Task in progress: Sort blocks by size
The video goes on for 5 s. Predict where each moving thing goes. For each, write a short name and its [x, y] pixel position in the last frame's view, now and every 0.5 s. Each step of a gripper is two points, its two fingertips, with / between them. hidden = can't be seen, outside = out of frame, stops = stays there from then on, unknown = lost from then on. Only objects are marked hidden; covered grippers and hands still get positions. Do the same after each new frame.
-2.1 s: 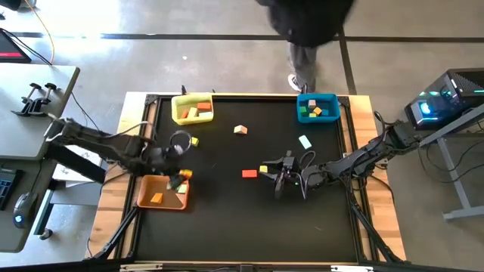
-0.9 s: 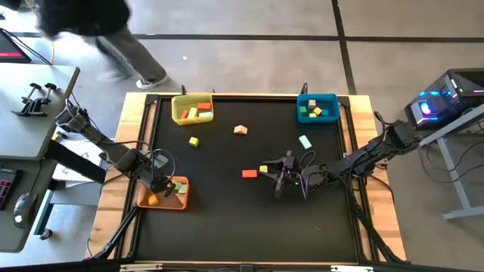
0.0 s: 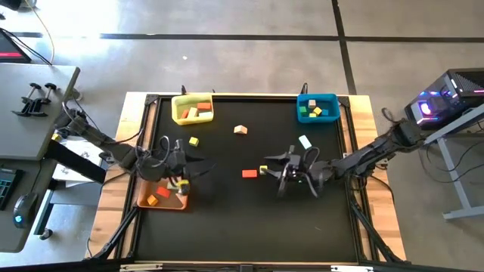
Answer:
small yellow cube: [194, 141] [194, 141] hidden [194, 141] [194, 141] hidden [224, 157] [230, 162] [239, 170] [248, 178] [258, 175]
left gripper: [205, 159]/[208, 172] [228, 150]/[226, 166] [215, 131]/[213, 149] [199, 135]/[194, 149] [195, 137]/[192, 145] [200, 137]/[197, 144] [220, 149]/[215, 157] [232, 159]/[227, 166] [241, 166]/[236, 174] [249, 174]/[245, 181] [250, 168]/[242, 180]
right gripper: [264, 157]/[262, 169] [281, 150]/[278, 161] [274, 156]/[270, 167] [271, 158]/[268, 168] [271, 158]/[268, 168] [271, 158]/[268, 169] [269, 165]/[267, 177] [263, 168]/[262, 181] [255, 169]/[255, 183] [248, 171]/[248, 186] [257, 171]/[258, 179]

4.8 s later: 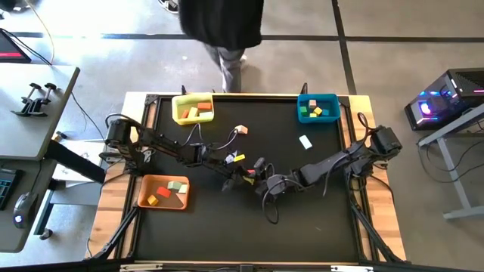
small yellow cube: [249, 179] [268, 170] [300, 125] hidden hidden hidden [321, 116] stops
left gripper: [252, 173]/[244, 184] [249, 162]/[240, 175] [253, 164]/[245, 177] stops
right gripper: [248, 175]/[249, 183] [268, 166]/[268, 175] [299, 122]/[302, 130] [306, 116]/[308, 124] [313, 110]/[315, 117] [306, 108]/[307, 122] [288, 143]/[291, 156] [309, 157]/[306, 173] [317, 163]/[313, 177] [319, 168]/[315, 179] [317, 172]/[314, 181]

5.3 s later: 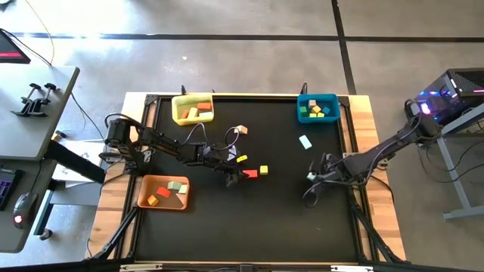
long mint green block: [314, 178] [306, 178] [298, 179] [292, 180] [288, 179] [269, 177] [259, 175] [259, 177] [258, 175] [229, 142] hidden
left gripper: [253, 165]/[246, 178] [252, 166]/[246, 180] [251, 167]/[247, 182] [250, 168]/[247, 184] [250, 168]/[247, 184] [256, 168]/[252, 184] [257, 166]/[254, 182] [258, 169]/[254, 182] [255, 170]/[252, 178] [229, 138]/[225, 147] [196, 105]/[198, 113]
right gripper: [316, 174]/[313, 181] [309, 175]/[306, 183] [302, 176]/[299, 184] [296, 177]/[293, 184] [293, 176]/[290, 184] [274, 174]/[272, 183] [265, 171]/[262, 180] [265, 173]/[262, 181] [265, 171]/[264, 183] [266, 164]/[262, 176] [266, 164]/[261, 175]

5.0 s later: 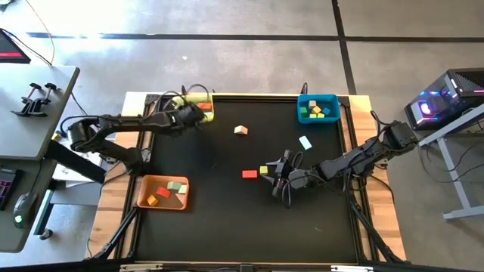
small yellow cube: [263, 170] [263, 170] [263, 170] [263, 170] [263, 171] [264, 168] [273, 152] hidden hidden hidden hidden
left gripper: [196, 105]/[198, 113] [189, 103]/[193, 112] [191, 105]/[199, 118] [214, 124]/[218, 140] [235, 144]/[234, 161] [237, 147]/[236, 163] [237, 147]/[236, 163] [237, 147]/[236, 163] [238, 147]/[236, 164] [238, 147]/[236, 164] [241, 156]/[238, 173]
right gripper: [266, 164]/[261, 175] [266, 164]/[261, 175] [266, 164]/[261, 176] [266, 165]/[261, 177] [262, 164]/[259, 177] [263, 163]/[260, 173] [279, 141]/[275, 149] [306, 107]/[304, 115] [302, 107]/[297, 115] [297, 106]/[290, 115] [290, 120]/[282, 130]

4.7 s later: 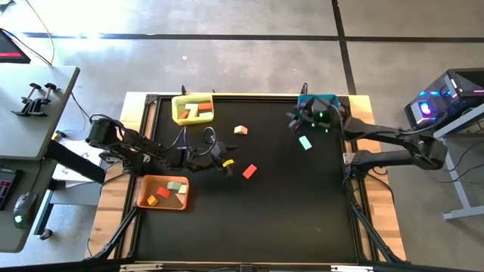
long red block: [250, 172] [250, 172] [250, 171] [235, 155] [212, 130] hidden [188, 106] hidden hidden hidden [181, 109]
left gripper: [238, 147]/[236, 165] [243, 162]/[239, 179] [247, 165]/[245, 181] [234, 149]/[234, 162] [210, 126]/[213, 135] [186, 108]/[191, 115] [184, 104]/[190, 110] [181, 102]/[192, 113] [219, 113]/[222, 124] [234, 119]/[233, 131] [240, 123]/[237, 136]
right gripper: [295, 106]/[287, 115] [287, 130]/[280, 140] [284, 143]/[277, 153] [282, 145]/[276, 156] stops

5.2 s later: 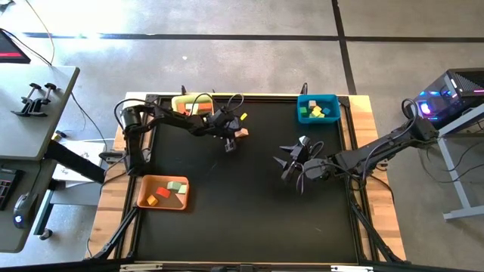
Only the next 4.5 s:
peach pentagonal block: [241, 132] [244, 136] [237, 150] [202, 179] [178, 190] [175, 194] [172, 199] hidden hidden [172, 199]
small pale mint block: [305, 142] [305, 142] [305, 142] [305, 142] [305, 142] [305, 142] [305, 142] hidden hidden [308, 104]
left gripper: [243, 125]/[238, 138] [245, 131]/[241, 141] [238, 146]/[234, 155] [203, 175]/[199, 184] [181, 186]/[175, 193] [182, 184]/[173, 194] [189, 176]/[185, 190] [199, 168]/[206, 181] [204, 166]/[211, 179] [209, 164]/[217, 178]
right gripper: [279, 147]/[273, 157] [279, 147]/[273, 157] [279, 147]/[273, 157] [279, 147]/[273, 157] [279, 147]/[273, 157] [282, 146]/[275, 156] [296, 142]/[286, 150] [309, 133]/[299, 140] [310, 120]/[301, 126] [311, 108]/[303, 113]

